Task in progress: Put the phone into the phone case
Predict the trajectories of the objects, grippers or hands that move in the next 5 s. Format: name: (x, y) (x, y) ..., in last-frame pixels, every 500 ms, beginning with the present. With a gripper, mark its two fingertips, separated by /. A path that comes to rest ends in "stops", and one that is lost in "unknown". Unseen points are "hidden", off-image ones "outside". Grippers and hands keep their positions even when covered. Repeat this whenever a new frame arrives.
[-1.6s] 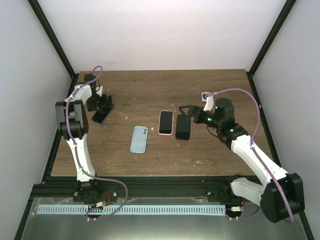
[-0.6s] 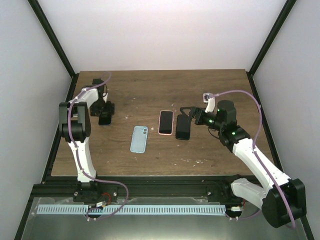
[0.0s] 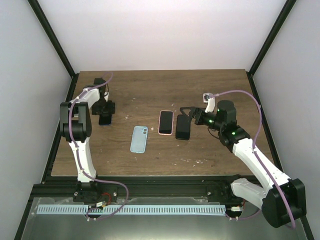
dark phone with blue edge: (106, 115) (110, 117) (115, 119) (129, 126) (140, 133) (140, 135) (139, 137) stops
robot's left gripper: (99, 114)/(112, 113) (100, 114)/(112, 113) (107, 119)/(119, 117) (124, 122)/(136, 121) (136, 135)/(148, 135) (134, 136)/(146, 136) (133, 136)/(146, 136) (133, 136)/(145, 136) (131, 136)/(146, 136) (130, 133)/(141, 131) (132, 136)/(142, 134)
robot's right gripper: (181, 109)/(193, 110) (181, 109)/(193, 109) (182, 110)/(193, 111) (182, 111)/(194, 113) (182, 114)/(193, 117) (182, 114)/(193, 116) (182, 113)/(193, 116) (182, 113)/(193, 116) (183, 114)/(194, 116) (181, 119)/(189, 123) (167, 132)/(171, 133)

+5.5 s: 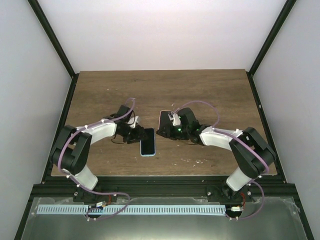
robot's left gripper: (140, 140)/(148, 138) (137, 138)/(144, 135) (139, 140)/(145, 138) (141, 141)/(145, 139) (141, 141)/(145, 139) (139, 140)/(144, 137) (139, 144)/(143, 143) (139, 145)/(141, 144) (138, 145)/(139, 145) stops
robot's right gripper: (157, 133)/(161, 134) (154, 140)/(156, 140) (153, 140)/(155, 141) (153, 141)/(154, 141) (153, 139)/(156, 140) (151, 138)/(157, 140) (147, 140)/(153, 141) (146, 137)/(151, 139) (145, 136)/(150, 139) (143, 137)/(148, 140) (145, 143)/(147, 143)

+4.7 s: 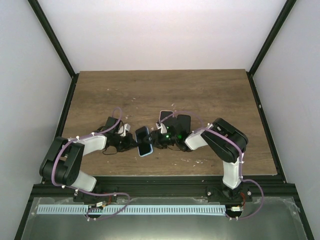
dark phone with blue edge: (144, 141) (144, 142) (145, 134) (151, 126) (150, 126) (153, 130) (154, 133) (154, 133) (154, 134) (155, 140) (155, 143)
light blue phone case: (144, 142) (144, 142) (145, 135) (151, 126) (150, 126) (153, 130) (154, 133) (154, 134) (154, 135) (155, 140) (155, 143)
robot's left gripper: (138, 145)/(138, 145) (137, 146)/(138, 145) (136, 131)/(142, 127) (143, 124)/(145, 123) (149, 126)/(149, 126) (152, 131)/(152, 131) (152, 133)/(152, 133) (153, 134)/(153, 134) (153, 133)/(153, 134) (149, 125)/(150, 127) (150, 126)/(150, 126)
robot's right gripper: (143, 141)/(147, 143) (146, 143)/(147, 143) (148, 136)/(149, 137) (155, 129)/(156, 129) (154, 129)/(155, 128) (158, 124)/(160, 123) (158, 121)/(159, 121) (158, 121)/(158, 121) (157, 122)/(157, 121) (157, 127)/(157, 127) (157, 130)/(157, 130)

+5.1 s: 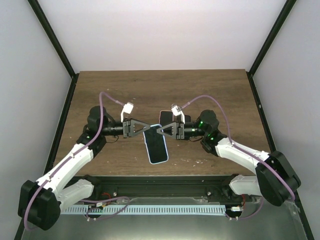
dark phone with blue edge: (155, 144) (155, 142) (154, 137) (155, 138) (155, 138) (155, 137) (156, 131) (156, 129) (156, 130) (156, 129) (151, 127)
light blue phone case: (155, 144) (155, 142) (154, 137) (155, 139) (155, 138) (155, 137) (156, 131) (156, 130) (156, 130) (156, 129) (151, 127)
robot's left gripper: (150, 126)/(150, 126) (147, 124)/(150, 126) (150, 127)/(150, 127) (150, 128)/(150, 129) (151, 128)/(151, 128) (151, 127)/(151, 128) (151, 120)/(151, 120) (150, 120)/(151, 120) (149, 120)/(151, 120) (139, 118)/(149, 118) (124, 119)/(138, 120)
robot's right gripper: (157, 131)/(157, 130) (157, 128)/(157, 128) (158, 124)/(158, 123) (157, 122)/(158, 122) (158, 121)/(159, 120) (158, 122)/(161, 121) (160, 139)/(163, 139) (163, 141)/(163, 141) (162, 141)/(162, 141) (161, 140)/(161, 140) (151, 130)/(152, 131)

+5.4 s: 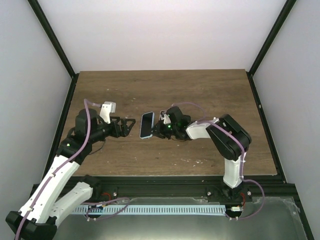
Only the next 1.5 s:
robot's left gripper: (120, 118)/(135, 121) (121, 119)/(136, 121) (120, 120)/(135, 119) (124, 115)/(137, 114)
robot's right gripper: (149, 132)/(150, 133) (147, 129)/(155, 134) (156, 118)/(168, 122) (179, 115)/(195, 118)

